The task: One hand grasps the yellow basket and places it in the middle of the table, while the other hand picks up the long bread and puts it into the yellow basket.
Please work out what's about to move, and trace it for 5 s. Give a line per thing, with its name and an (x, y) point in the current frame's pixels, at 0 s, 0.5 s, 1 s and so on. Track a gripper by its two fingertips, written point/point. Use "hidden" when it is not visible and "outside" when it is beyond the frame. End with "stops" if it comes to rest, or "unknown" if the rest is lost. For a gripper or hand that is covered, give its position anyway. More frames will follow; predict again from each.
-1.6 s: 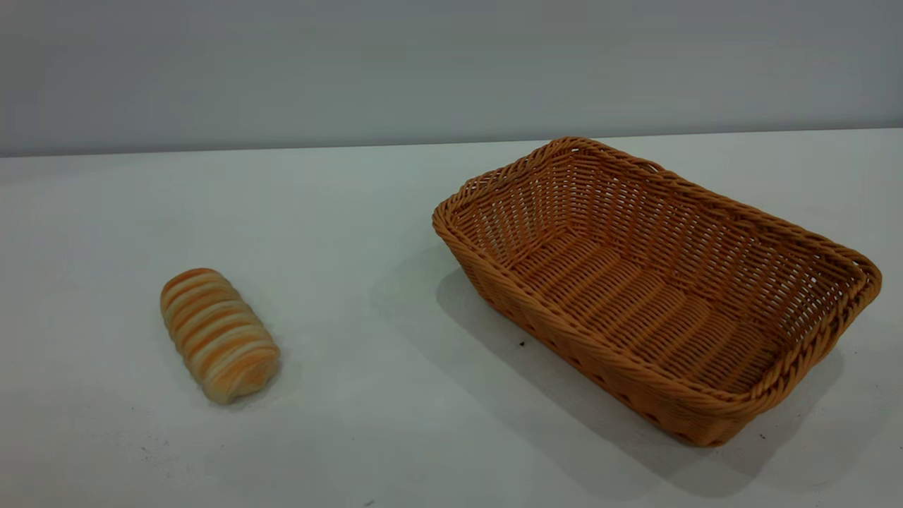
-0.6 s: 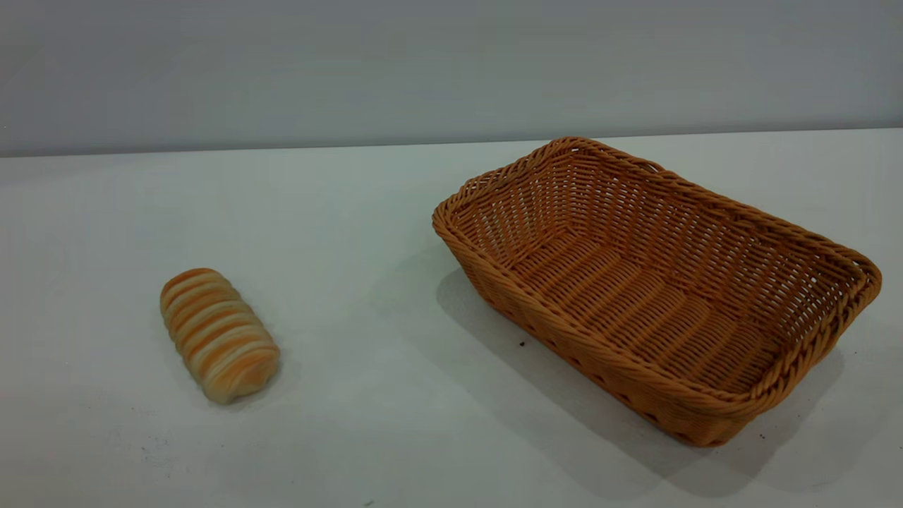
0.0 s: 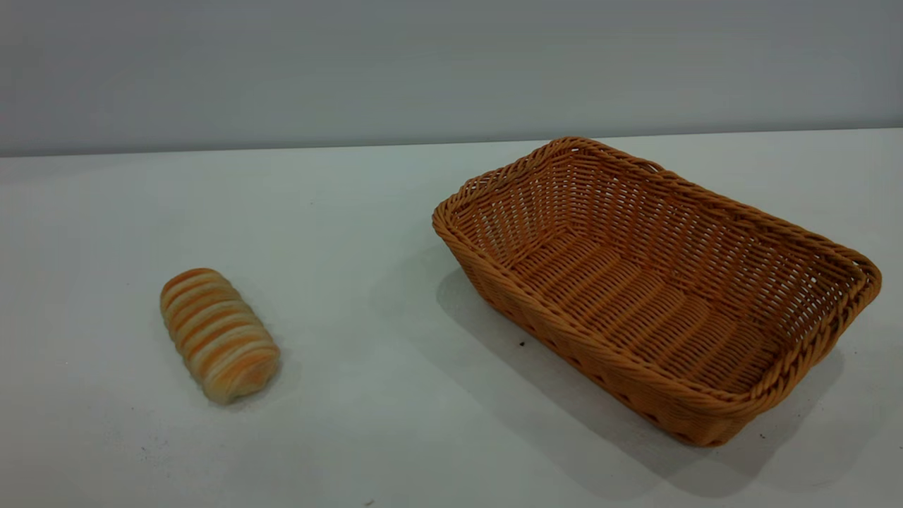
yellow-brown wicker basket: (656, 289) (656, 289) (656, 289) (656, 289) (656, 289) (656, 289) (656, 289) (594, 314) (512, 233) (461, 305) (457, 317)
robot's right gripper: outside outside outside outside (814, 241)/(901, 256) (815, 307)/(899, 330) (763, 367)/(831, 392) (773, 359)/(779, 360) (681, 247)/(686, 249) (621, 315)/(632, 318) (600, 287)/(659, 295)

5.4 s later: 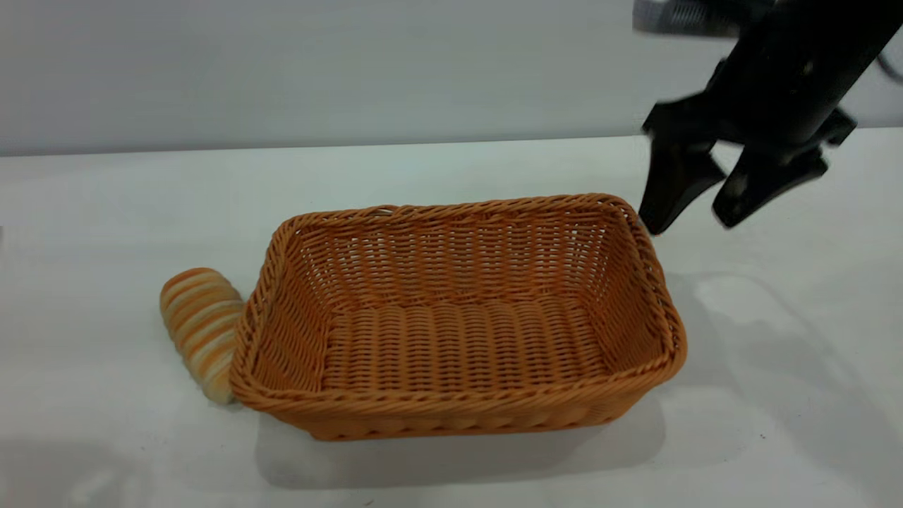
long striped bread: (220, 334) (220, 334) (220, 334) (220, 332) (220, 298) (258, 235) (331, 175) (385, 275) (390, 285) stops
robot's left gripper: outside (32, 301)/(97, 286) (123, 308)/(177, 290) (172, 321)/(219, 303) (211, 304)/(216, 302) (189, 168)/(195, 166) (312, 143)/(318, 142) (372, 242)/(378, 242) (353, 268)/(416, 272) (314, 129)/(372, 146) outside/(222, 13)
robot's right gripper: (651, 223)/(714, 219) (684, 154)/(750, 152) (642, 138)/(709, 141) (614, 154)/(681, 154) (620, 163)/(686, 163) (659, 80)/(727, 79) outside outside outside outside outside

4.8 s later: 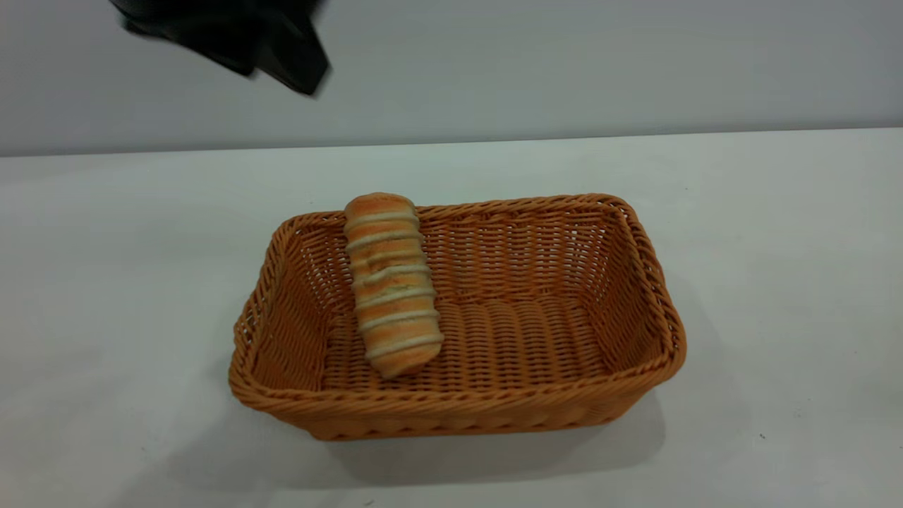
robot's left gripper: (248, 50)/(310, 70) outside/(115, 7) outside outside outside outside outside outside outside outside outside

